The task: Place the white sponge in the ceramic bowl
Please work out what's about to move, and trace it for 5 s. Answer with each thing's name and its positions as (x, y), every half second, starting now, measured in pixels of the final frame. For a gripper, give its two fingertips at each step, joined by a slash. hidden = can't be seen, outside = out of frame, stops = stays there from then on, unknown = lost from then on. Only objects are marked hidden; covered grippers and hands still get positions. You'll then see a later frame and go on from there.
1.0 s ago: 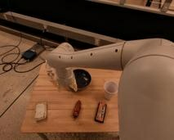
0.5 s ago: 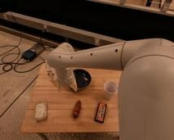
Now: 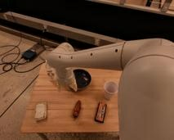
robot's right gripper: (60, 93)/(77, 91) (60, 93)/(77, 91) (60, 92)/(77, 90) (60, 92)/(77, 90) (60, 92)/(77, 90) (60, 93)/(77, 91) (50, 100)/(68, 97) (34, 109)/(52, 104) (26, 114)/(44, 108) (26, 116)/(43, 108) (31, 113)/(47, 106)

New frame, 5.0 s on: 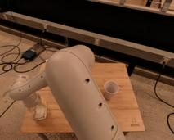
white sponge: (41, 111) (41, 111) (41, 112) (44, 108) (51, 94) (62, 81) (69, 75) (72, 77) (74, 77) (76, 78) (78, 79)
robot's right gripper: (31, 113)/(47, 106) (33, 113)/(49, 107) (38, 113)/(46, 109) (45, 107)/(46, 106) (53, 93)/(54, 93) (65, 81)/(66, 80) (70, 75)/(71, 75) (75, 76)/(76, 76) (76, 78)/(84, 77) (73, 77)/(87, 77) (73, 77)/(87, 77)

